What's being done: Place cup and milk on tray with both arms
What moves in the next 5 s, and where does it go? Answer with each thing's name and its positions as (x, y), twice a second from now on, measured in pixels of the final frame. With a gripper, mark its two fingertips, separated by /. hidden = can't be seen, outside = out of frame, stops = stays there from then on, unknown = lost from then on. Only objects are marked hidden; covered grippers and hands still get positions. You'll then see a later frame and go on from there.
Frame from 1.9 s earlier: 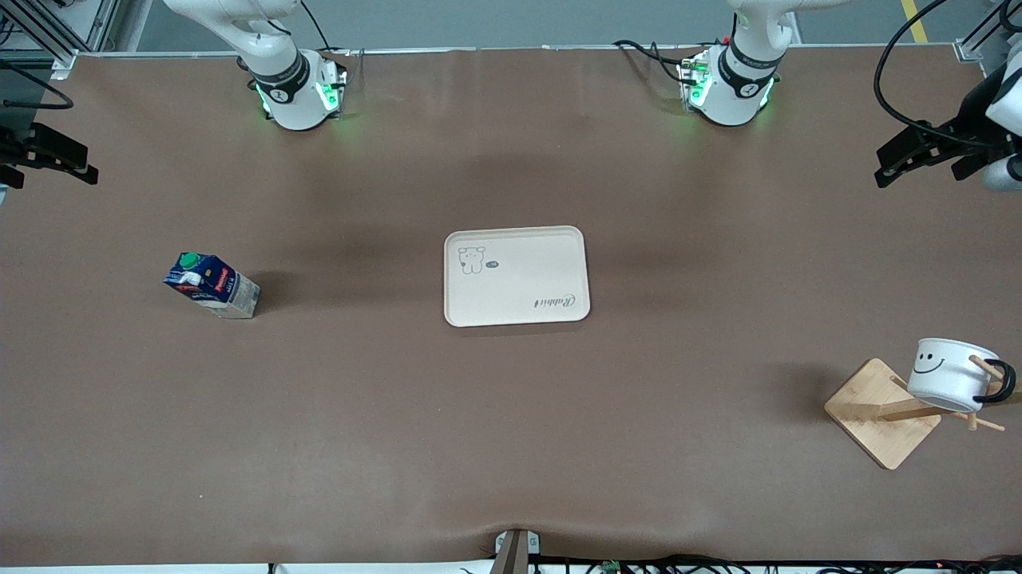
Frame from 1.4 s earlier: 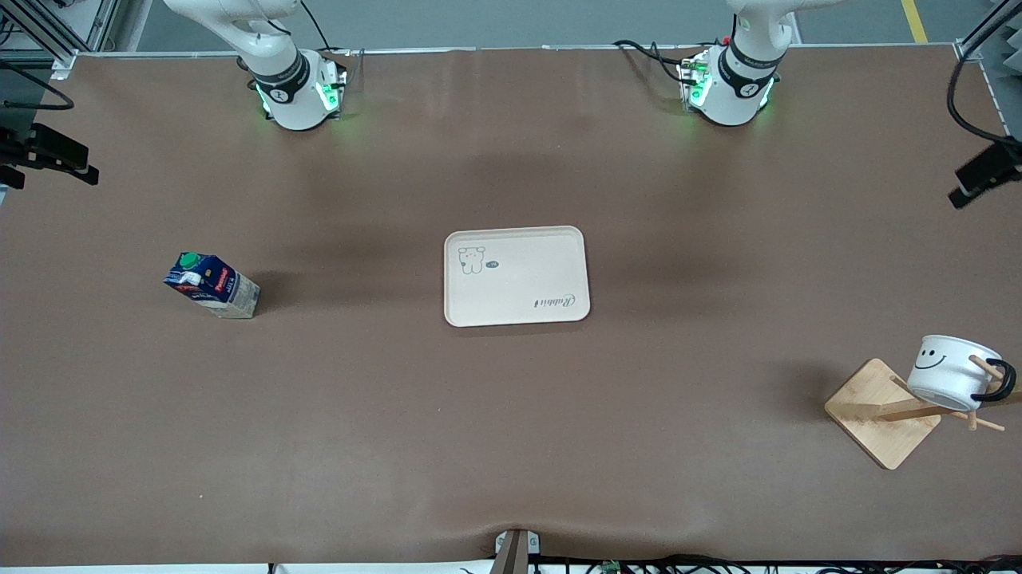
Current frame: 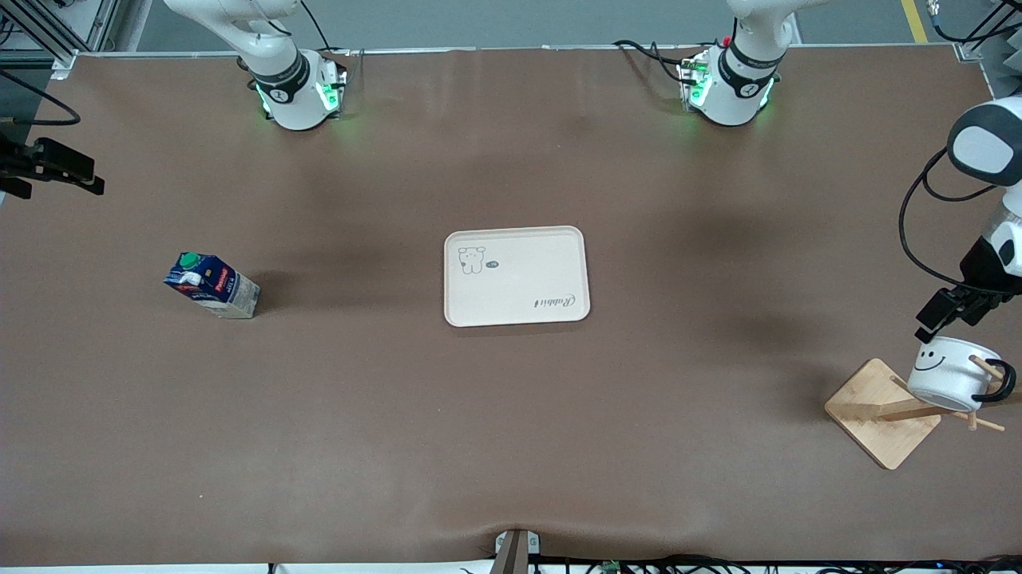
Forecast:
white smiley cup: (955, 373) (955, 375) (958, 376) (950, 369) (881, 348) (812, 328) (736, 306) (623, 268) (577, 250) (563, 256) (554, 264)
robot's left gripper: (926, 340)/(967, 323) (925, 362)/(966, 345) (923, 373)/(951, 362) (919, 376)/(921, 376) (903, 369)/(906, 369) (828, 325)/(831, 325) (710, 298)/(713, 298) (593, 262)/(596, 261) (549, 254)/(551, 254) (537, 259)/(539, 259) (531, 258)/(534, 258)
robot's right gripper: (33, 192)/(100, 188) (33, 193)/(100, 189) (32, 193)/(100, 189) (36, 196)/(102, 193) (76, 226)/(135, 223) (93, 250)/(146, 250) (131, 266)/(179, 266) (159, 267)/(205, 270) (175, 271)/(214, 274) (179, 265)/(209, 267) (185, 256)/(212, 256)

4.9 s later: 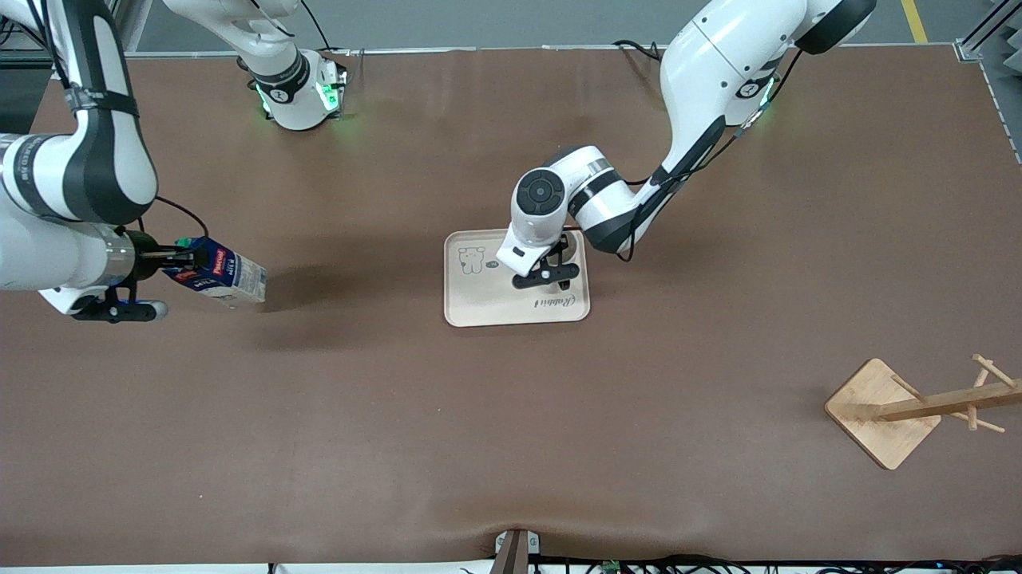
blue and white milk carton: (219, 273) (273, 274) (362, 264) (429, 261) (476, 260) stops
robot's left gripper: (531, 258)/(534, 258) (524, 266)/(543, 261) (541, 305)/(585, 291) (692, 329)/(747, 315) (832, 305)/(898, 289) (896, 245)/(971, 232) (885, 205)/(958, 195) (866, 181)/(937, 173) (860, 181)/(931, 174) stops
robot's right gripper: (178, 257)/(204, 257) (232, 257)/(258, 256) (324, 241)/(351, 242) (435, 245)/(461, 249) (449, 245)/(475, 249) (444, 244)/(483, 251) (397, 242)/(448, 255) (296, 241)/(349, 264) (144, 234)/(195, 252) (74, 214)/(135, 224) (53, 195)/(120, 199)

